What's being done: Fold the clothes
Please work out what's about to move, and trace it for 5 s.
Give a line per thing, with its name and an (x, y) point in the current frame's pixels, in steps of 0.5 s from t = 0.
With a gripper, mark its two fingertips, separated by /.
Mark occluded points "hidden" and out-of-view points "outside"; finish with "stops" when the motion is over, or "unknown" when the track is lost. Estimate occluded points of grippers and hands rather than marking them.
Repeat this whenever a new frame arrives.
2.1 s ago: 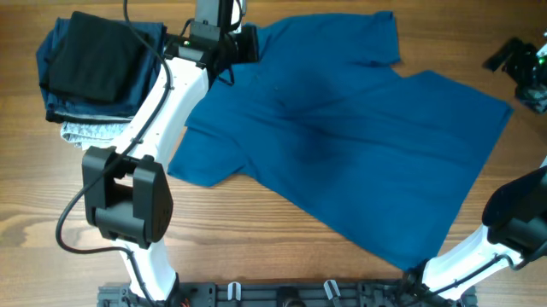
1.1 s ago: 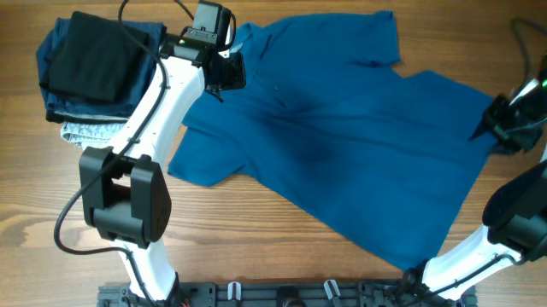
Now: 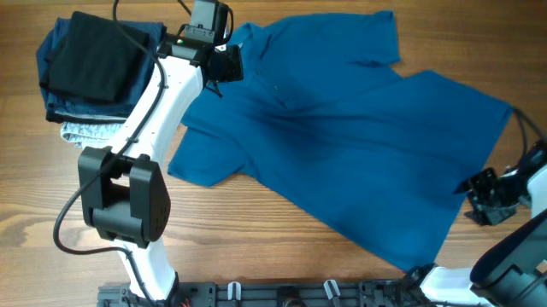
blue polo shirt: (346, 136) (346, 136) (349, 135) (358, 132) (368, 130) (378, 128) (378, 128) (378, 128) (374, 128) (362, 131) (352, 135)
robot's left gripper: (218, 69)/(237, 67) (215, 68)/(234, 66) (214, 68)/(234, 66) (214, 68)/(234, 65) (205, 69)/(243, 64) (205, 67)/(245, 62) (232, 40)/(233, 40) (295, 36)/(295, 36) (291, 63)/(291, 63) (249, 90)/(249, 90) (240, 32)/(240, 32)
robot's right gripper: (454, 194)/(465, 213) (453, 209)/(456, 214) (468, 195)/(468, 196) (516, 173)/(517, 173) (520, 137)/(545, 171) (463, 102)/(497, 128) (457, 100)/(491, 125) stops

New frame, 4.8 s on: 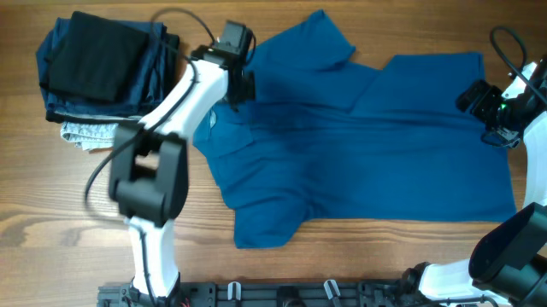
robot's left gripper: (238, 95)/(238, 95) (270, 37)/(270, 37) (293, 52)/(294, 52) (276, 54)/(278, 54) (255, 49)/(257, 49) (225, 83)/(240, 82) (207, 101)/(236, 96) (204, 76)/(248, 67) stops
robot's right gripper: (457, 100)/(491, 125) (458, 100)/(491, 124) (458, 100)/(491, 124) (457, 100)/(491, 124) (458, 100)/(491, 124) (458, 100)/(491, 124) (458, 100)/(491, 124) (455, 105)/(458, 107) (433, 55)/(433, 55) (416, 65)/(416, 65) (426, 77)/(427, 77)

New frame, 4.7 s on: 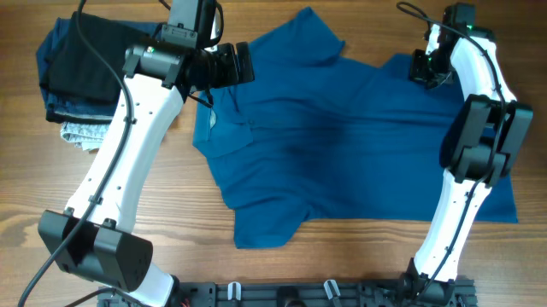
robot's left gripper: (205, 75)/(248, 66) (205, 75)/(248, 66) (205, 75)/(249, 66) (209, 49)/(253, 40) (277, 27)/(277, 27) (275, 45)/(275, 45) (252, 43)/(252, 43) (233, 31)/(242, 30) (190, 18)/(230, 8) (173, 66)/(223, 54) (173, 66)/(223, 54)
robot's right gripper: (415, 79)/(415, 80) (457, 77)/(457, 77) (460, 64)/(468, 66) (492, 19)/(532, 37) (487, 31)/(530, 51) stops

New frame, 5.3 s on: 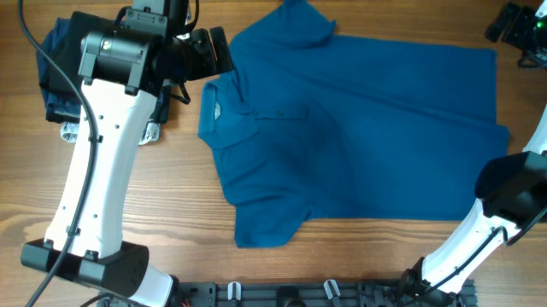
robot's left gripper: (173, 66)/(223, 54) (174, 58)/(224, 46) (177, 41)/(226, 29) (177, 61)/(225, 48) (188, 80)/(233, 67) (188, 82)/(233, 69) (187, 102)/(232, 89) (213, 178)/(253, 175) (219, 233)/(246, 227) (230, 238)/(238, 236) (239, 238)/(239, 238)
robot's right gripper: (488, 31)/(530, 51) (488, 31)/(530, 51) (480, 59)/(522, 81) outside (499, 189)/(510, 223) (490, 201)/(497, 228) (496, 212)/(496, 213) stops

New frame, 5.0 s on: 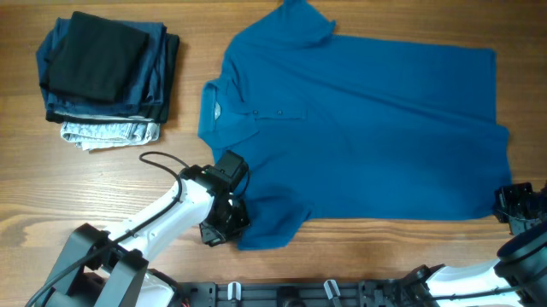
blue polo shirt: (353, 125) (351, 122) (350, 117) (350, 110) (350, 96) (349, 93) stops
robot's left gripper: (239, 238)/(239, 238) (226, 224)/(226, 224) (231, 201)/(231, 201) (231, 161)/(231, 161) (234, 106)/(234, 106) (239, 90)/(239, 90) (233, 83)/(233, 83) (239, 79)/(239, 79) (220, 64)/(244, 59) (226, 141)/(241, 137) (224, 172)/(238, 168)
robot's right gripper: (495, 210)/(495, 211) (498, 198)/(498, 198) (518, 186)/(519, 186) (511, 164)/(511, 164) (508, 141)/(509, 142) (505, 118)/(505, 119) (500, 107)/(501, 108) (487, 108)/(490, 111) (479, 96)/(508, 121) (489, 123)/(516, 152) (488, 124)/(516, 152)

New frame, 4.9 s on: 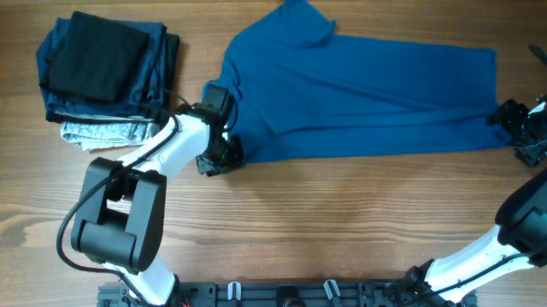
blue polo shirt: (349, 90) (349, 90) (349, 90) (348, 91) (347, 93) (344, 99) (337, 104) stops
robot's left gripper: (225, 170)/(240, 166) (197, 178)/(205, 175) (207, 173)/(227, 159) (220, 176)/(236, 166) (217, 174)/(217, 174) (202, 179)/(203, 179) (194, 183)/(194, 183) (175, 180)/(201, 166) (193, 152)/(221, 140) (208, 112)/(219, 108) (223, 124)/(224, 124)
robot's right gripper: (488, 124)/(516, 152) (488, 123)/(516, 153) (488, 123)/(517, 153) (488, 123)/(516, 152) (488, 123)/(516, 152) (484, 135)/(511, 164) (488, 144)/(499, 157) (466, 151)/(466, 151) (469, 162)/(469, 162) (417, 95)/(417, 95) (416, 110)/(417, 110)

